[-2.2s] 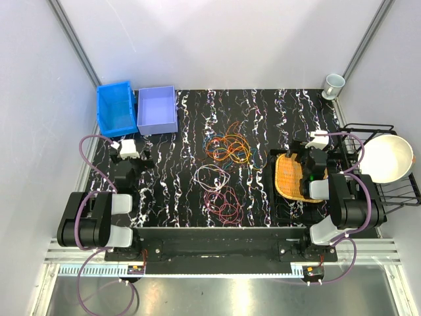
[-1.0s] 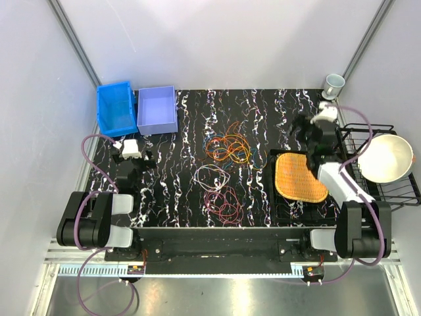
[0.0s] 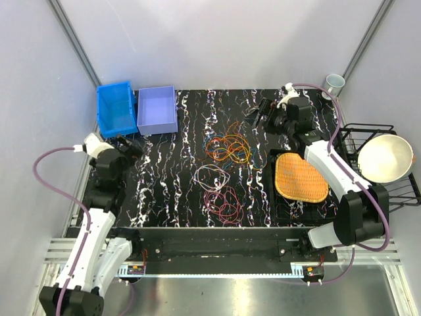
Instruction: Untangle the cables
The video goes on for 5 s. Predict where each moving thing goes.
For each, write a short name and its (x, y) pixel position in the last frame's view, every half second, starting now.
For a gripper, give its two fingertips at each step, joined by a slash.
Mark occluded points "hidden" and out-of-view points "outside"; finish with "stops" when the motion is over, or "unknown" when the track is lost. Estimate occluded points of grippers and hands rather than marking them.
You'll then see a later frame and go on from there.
thin black cable: (216, 152) (216, 152) (216, 152) (214, 150) (202, 131) (182, 97) (191, 127) (197, 129) stops
robot's left gripper: (120, 157)/(136, 142) (157, 171)/(176, 163) (184, 164)/(201, 157) (195, 160)/(201, 157) (204, 125)/(204, 125) (181, 80)/(181, 80) (193, 119)/(193, 119) (202, 122)/(202, 122) stops
robot's right gripper: (244, 119)/(261, 124) (236, 133)/(253, 138) (236, 136)/(252, 141) (235, 136)/(251, 140) (235, 136)/(251, 141) (232, 139)/(248, 143) (228, 138)/(236, 134) (216, 136)/(222, 126) (203, 138)/(209, 128) (200, 139)/(205, 129) (202, 136)/(209, 125)

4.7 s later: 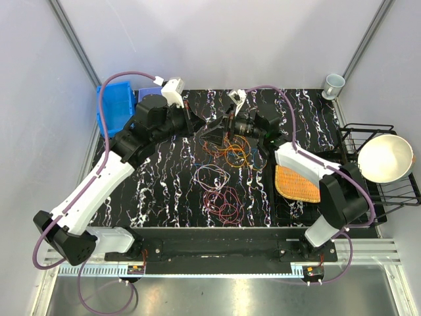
thin black cable: (201, 130) (201, 130) (201, 130) (201, 130) (200, 130) (199, 130) (199, 130) (199, 130) (199, 130) (194, 116) (178, 84)
robot's left gripper: (205, 122)/(205, 122) (205, 123)/(205, 123) (206, 123)/(206, 123) (207, 120)/(207, 120) (201, 120)/(201, 120) (200, 121)/(200, 121) (200, 121)/(200, 121) (201, 121)/(201, 121) (185, 126)/(206, 122) (134, 147)/(160, 143) (128, 179)/(153, 175)
robot's right gripper: (200, 136)/(207, 126) (202, 135)/(210, 123) (198, 136)/(204, 127) (196, 133)/(201, 125) (196, 131)/(199, 128) (196, 130)/(197, 128) (194, 131)/(196, 129) (193, 132)/(194, 131) (193, 131)/(193, 131) (190, 117)/(190, 117) (178, 68)/(178, 68)

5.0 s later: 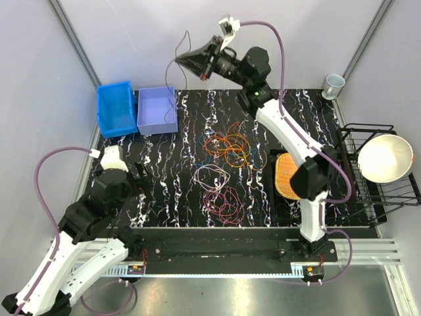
thin black cable: (176, 80) (167, 85) (158, 90) (161, 100) (163, 115) (164, 121) stops
robot's left gripper: (126, 179)/(151, 174) (122, 179)/(147, 173) (123, 179)/(148, 173) (123, 179)/(148, 173) (123, 179)/(148, 173) (124, 179)/(150, 173) (146, 166)/(168, 159) (174, 138)/(195, 135) (177, 129)/(195, 129) (179, 131)/(194, 131) (183, 131)/(191, 131)
robot's right gripper: (175, 59)/(175, 59) (166, 45)/(166, 45) (147, 54)/(147, 54) (157, 75)/(157, 75) (161, 82)/(168, 78) (165, 99)/(181, 94) (195, 91)/(216, 90) (230, 132)/(250, 134) (227, 136)/(247, 138) (225, 137)/(244, 139) (223, 138)/(242, 140)

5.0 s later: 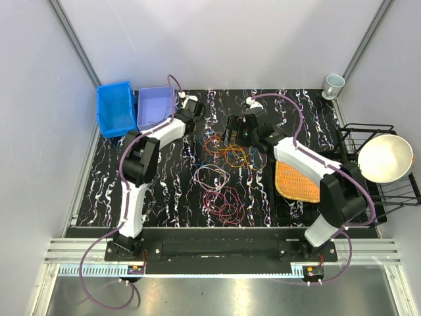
thin black cable: (164, 122) (166, 122) (167, 118) (161, 99) (153, 86) (159, 100) (161, 106) (168, 104) stops
robot's left gripper: (184, 131)/(190, 131) (188, 129)/(189, 129) (187, 126)/(187, 126) (161, 81)/(161, 81) (153, 59)/(153, 59) (161, 80)/(161, 80) (159, 87)/(165, 86) (150, 92)/(169, 87) (153, 90)/(171, 86) (153, 101)/(170, 100) (153, 99)/(165, 98)
robot's right gripper: (223, 138)/(242, 141) (221, 140)/(240, 142) (220, 140)/(239, 143) (218, 140)/(236, 143) (215, 141)/(232, 144) (215, 143)/(232, 146) (214, 145)/(231, 148) (213, 144)/(230, 147) (212, 144)/(229, 147) (210, 148)/(226, 151) (207, 148)/(222, 152)

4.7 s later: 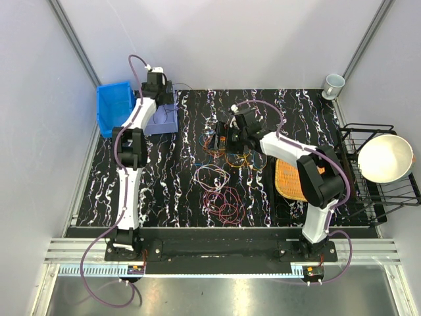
thin black cable: (168, 104) (168, 104) (168, 104) (168, 105) (162, 77) (157, 79) (152, 89) (151, 86) (150, 91) (154, 105) (156, 108)
robot's left gripper: (152, 101)/(168, 100) (156, 95)/(164, 94) (160, 95)/(162, 95) (163, 104)/(163, 104) (144, 53)/(144, 53) (133, 47)/(133, 47) (126, 55)/(126, 55) (123, 41)/(123, 41) (120, 51)/(120, 51) (133, 88)/(133, 88) (140, 91)/(141, 90)

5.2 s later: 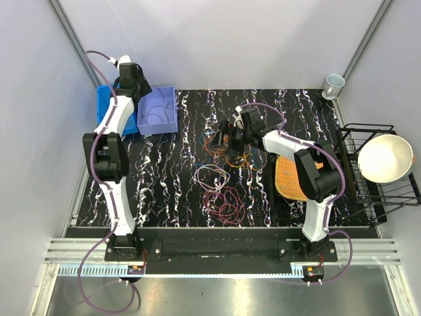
white cable: (212, 178) (212, 178) (212, 178) (212, 178) (212, 178) (212, 178) (212, 178) (213, 177) (214, 172) (211, 169) (210, 157)
robot's left gripper: (137, 92)/(146, 88) (135, 90)/(156, 81) (163, 141)/(185, 139) (172, 154)/(193, 152) (179, 155)/(198, 153) (191, 168)/(205, 169) (193, 171)/(205, 172) (198, 168)/(205, 169) (202, 168)/(202, 168) (200, 156)/(200, 156) (191, 139)/(191, 139)
robot's right gripper: (209, 147)/(223, 153) (208, 145)/(222, 152) (217, 145)/(234, 150) (227, 142)/(245, 147) (228, 141)/(246, 148) (225, 147)/(242, 153) (222, 146)/(239, 152) stops

